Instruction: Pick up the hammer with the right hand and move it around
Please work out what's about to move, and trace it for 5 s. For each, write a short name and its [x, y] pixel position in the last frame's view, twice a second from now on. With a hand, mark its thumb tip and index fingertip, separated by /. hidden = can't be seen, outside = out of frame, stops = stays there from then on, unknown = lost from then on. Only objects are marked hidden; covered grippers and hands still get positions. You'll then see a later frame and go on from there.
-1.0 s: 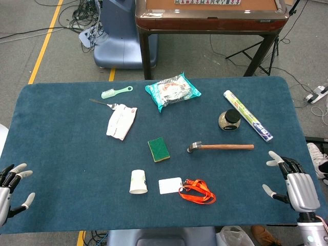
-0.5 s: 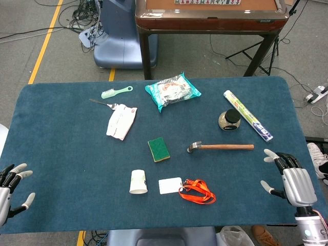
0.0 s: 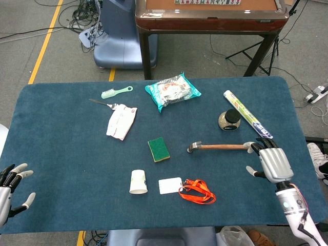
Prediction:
claw hammer with wooden handle: [220, 147] [220, 147] [220, 147] [220, 147] [220, 147] [220, 147] [221, 147] [223, 143] [226, 141] [227, 140] [217, 141]
right robot hand: [247, 167]/[244, 145] [225, 155]/[221, 137] [216, 151]/[212, 136] [209, 151]/[206, 140] [207, 150]/[203, 143] [207, 149]/[203, 143] [207, 149]/[203, 143] [207, 148]/[204, 143] [208, 145]/[204, 141] [207, 143]/[203, 139] [197, 144]/[193, 139]

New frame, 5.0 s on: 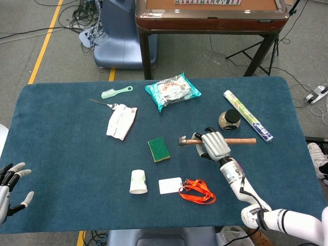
claw hammer with wooden handle: [217, 141] [208, 143] [206, 143] [198, 143] [192, 142] [192, 143] [193, 141] [193, 143] [194, 140] [210, 140] [221, 142]
right robot hand: [197, 144]/[193, 139] [189, 146]/[184, 140] [187, 146]/[183, 140] [180, 146]/[175, 141] [174, 145]/[170, 141] [174, 146]/[170, 142] [175, 144]/[171, 139] [175, 145]/[171, 140] [176, 143]/[172, 138] [193, 141]/[188, 136] [203, 143]/[200, 138]

